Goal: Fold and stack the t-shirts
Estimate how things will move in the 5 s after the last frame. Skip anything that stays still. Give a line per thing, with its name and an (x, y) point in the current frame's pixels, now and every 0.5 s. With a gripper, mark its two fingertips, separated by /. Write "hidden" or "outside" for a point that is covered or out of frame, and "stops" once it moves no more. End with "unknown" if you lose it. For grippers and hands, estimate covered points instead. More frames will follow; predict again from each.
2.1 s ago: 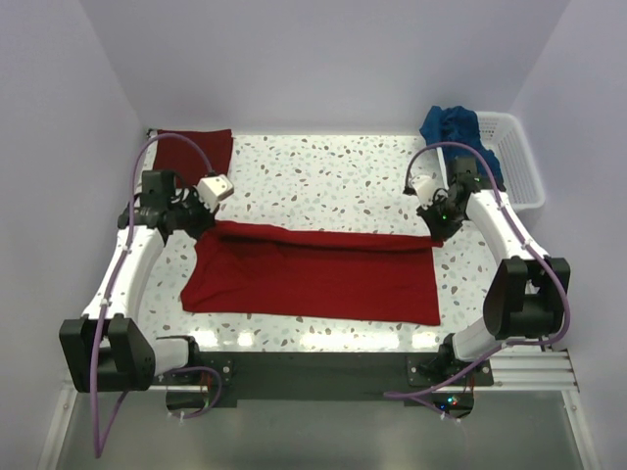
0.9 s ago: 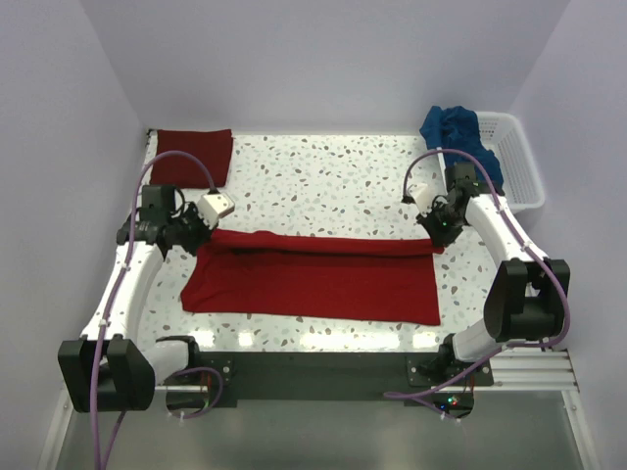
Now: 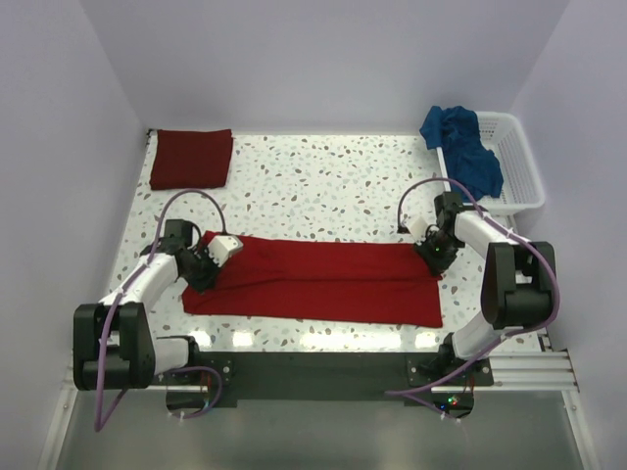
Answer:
red t-shirt: (315, 280) (315, 280) (316, 278) (317, 269) (317, 266) (317, 268) (317, 275) (316, 278) stops
robot's left gripper: (213, 285)/(213, 285) (213, 268)/(213, 268) (211, 251)/(211, 251) (210, 225)/(210, 225) (210, 193)/(210, 193) (209, 218)/(209, 218) (209, 243)/(209, 243) (211, 277)/(211, 277) (209, 266)/(209, 266) (206, 256)/(206, 256) (204, 259)/(207, 263)
robot's right gripper: (434, 274)/(434, 273) (435, 241)/(435, 240) (437, 239)/(437, 239) (436, 211)/(436, 211) (436, 193)/(436, 193) (435, 215)/(435, 215) (436, 225)/(436, 225) (435, 247)/(435, 247) (436, 244)/(436, 244) (436, 258)/(436, 257) (436, 265)/(441, 257)

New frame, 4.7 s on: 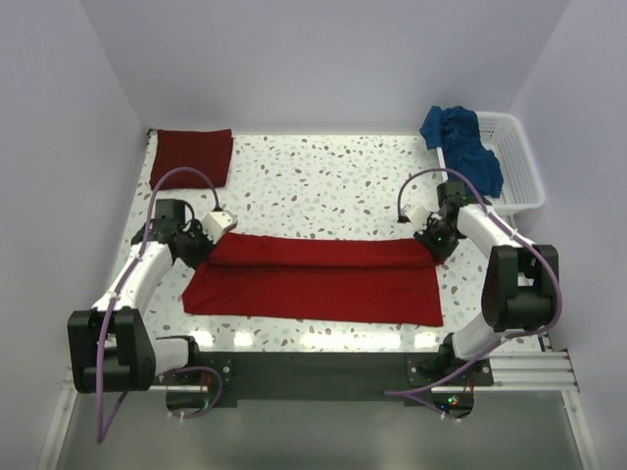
robot's left gripper: (207, 258)/(207, 258) (207, 253)/(213, 260) (213, 253)/(219, 260) (216, 238)/(223, 245) (226, 222)/(236, 233) (256, 217)/(262, 230) (278, 225)/(274, 239) (278, 236)/(273, 246) (275, 245)/(275, 247) (284, 252)/(284, 252) (295, 263)/(293, 266)
robot's right gripper: (436, 259)/(436, 259) (432, 249)/(437, 242) (421, 270)/(425, 264) (418, 251)/(426, 242) (415, 255)/(421, 249) (417, 265)/(422, 259) stops

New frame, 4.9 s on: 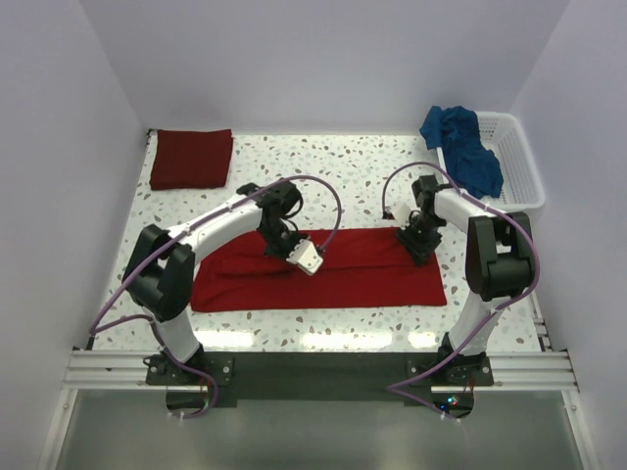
red t-shirt: (317, 268) (317, 268) (317, 268) (319, 269) (320, 269) (321, 269) (321, 269) (321, 269) (321, 269) (322, 258) (328, 243)
robot's left gripper: (293, 263)/(293, 264) (282, 260)/(280, 268) (243, 258)/(248, 263) (213, 223)/(221, 225) (210, 246)/(210, 246) (209, 240)/(215, 241) (215, 232)/(222, 233) (219, 235)/(219, 235) (211, 246)/(211, 246) (225, 211)/(225, 211) (240, 162)/(247, 165)
robot's right gripper: (417, 265)/(422, 260) (413, 265)/(419, 258) (404, 254)/(409, 249) (412, 232)/(417, 226) (419, 242)/(425, 237) (422, 244)/(427, 239) (422, 246)/(428, 241) (422, 247)/(428, 241) (424, 247)/(429, 242) (427, 252)/(433, 246) (436, 255)/(443, 247)

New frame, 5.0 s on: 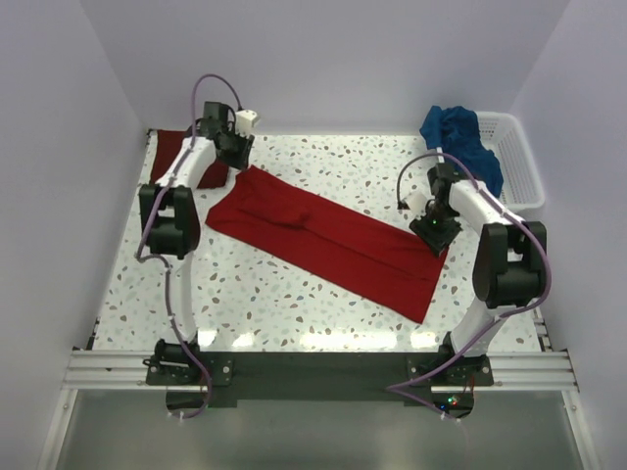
red t-shirt: (328, 243) (328, 243) (335, 243) (330, 237) (330, 237) (330, 241) (315, 257) (310, 257) (308, 254) (312, 234) (313, 228)
robot's left gripper: (241, 163)/(248, 166) (238, 213)/(241, 214) (248, 206)/(249, 207) (258, 171)/(264, 173) (252, 172)/(259, 176) (250, 187)/(258, 191) (252, 202)/(259, 206) (270, 216)/(276, 218) (276, 208)/(280, 210) (281, 187)/(287, 189) (252, 146)/(272, 161)
robot's right gripper: (436, 256)/(443, 248) (434, 258)/(436, 255) (433, 282)/(434, 280) (376, 319)/(377, 312) (380, 295)/(381, 288) (381, 305)/(382, 299) (303, 328)/(305, 318) (327, 225)/(331, 221) (337, 217)/(341, 213) (340, 192)/(345, 189) (334, 173)/(353, 156)

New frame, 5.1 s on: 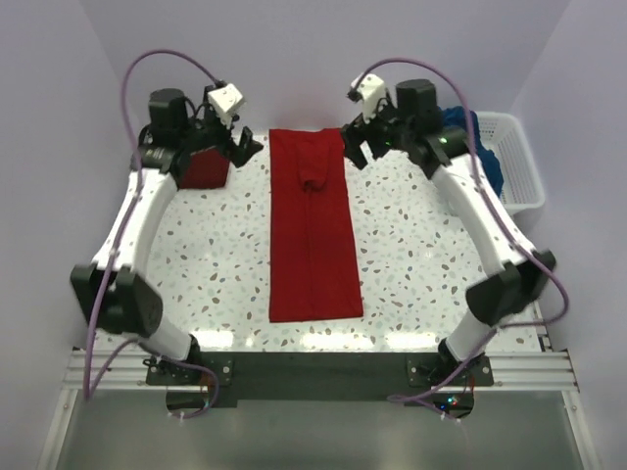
red t-shirt: (312, 228) (312, 228) (312, 228) (312, 228) (313, 231) (313, 236) (313, 216) (313, 209) stops
robot's left gripper: (241, 119)/(263, 146) (261, 246)/(266, 281) (280, 303)/(276, 318) (281, 308)/(274, 325) (279, 318)/(279, 318) (287, 307)/(287, 307) (284, 245)/(284, 245) (286, 214)/(286, 214) (287, 205)/(287, 205) (285, 201)/(285, 207) (273, 170)/(279, 185)
robot's right gripper: (344, 154)/(367, 129) (374, 312)/(371, 278) (365, 319)/(361, 305) (358, 317)/(354, 306) (353, 312)/(353, 312) (354, 311)/(353, 310) (351, 251)/(351, 251) (346, 220)/(346, 220) (346, 213)/(346, 213) (348, 215)/(347, 209) (350, 198)/(355, 184)

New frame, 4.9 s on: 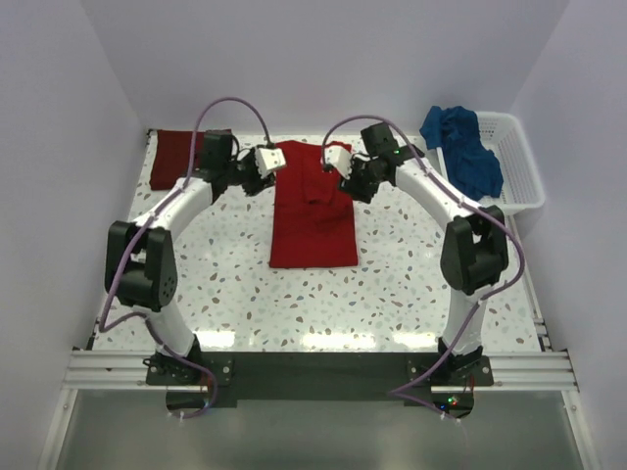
red t-shirt: (313, 206) (313, 206) (314, 209) (317, 210) (317, 211) (316, 208) (315, 204) (320, 210) (330, 272) stops
robot's left gripper: (271, 170)/(276, 184) (302, 239)/(308, 245) (296, 261)/(301, 260) (278, 249)/(281, 259) (285, 268)/(282, 284) (287, 270)/(284, 281) (286, 251)/(286, 251) (285, 229)/(285, 229) (280, 285)/(280, 285) (288, 236)/(288, 236) (289, 236)/(289, 236)
robot's right gripper: (352, 199)/(356, 184) (329, 243)/(337, 241) (341, 262)/(345, 264) (359, 252)/(364, 250) (361, 270)/(359, 257) (359, 273)/(356, 262) (356, 249)/(356, 249) (358, 226)/(358, 226) (375, 279)/(375, 279) (377, 245)/(377, 245) (366, 248)/(366, 248)

